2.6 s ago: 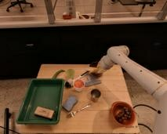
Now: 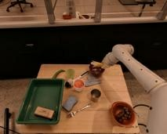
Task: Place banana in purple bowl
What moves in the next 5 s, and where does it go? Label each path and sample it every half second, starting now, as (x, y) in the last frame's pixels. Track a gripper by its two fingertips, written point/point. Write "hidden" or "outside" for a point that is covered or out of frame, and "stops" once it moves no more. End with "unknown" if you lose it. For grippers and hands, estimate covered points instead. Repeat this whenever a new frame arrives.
yellow banana: (97, 64) (97, 64) (97, 64) (96, 65) (95, 65) (94, 65) (95, 66) (97, 70) stops
robot's right gripper: (103, 66)/(103, 65) (103, 67)/(103, 64) (103, 66)/(103, 65) (102, 66)/(102, 65) (101, 66)/(101, 65) (100, 70)/(99, 62) (101, 72)/(99, 59) stops

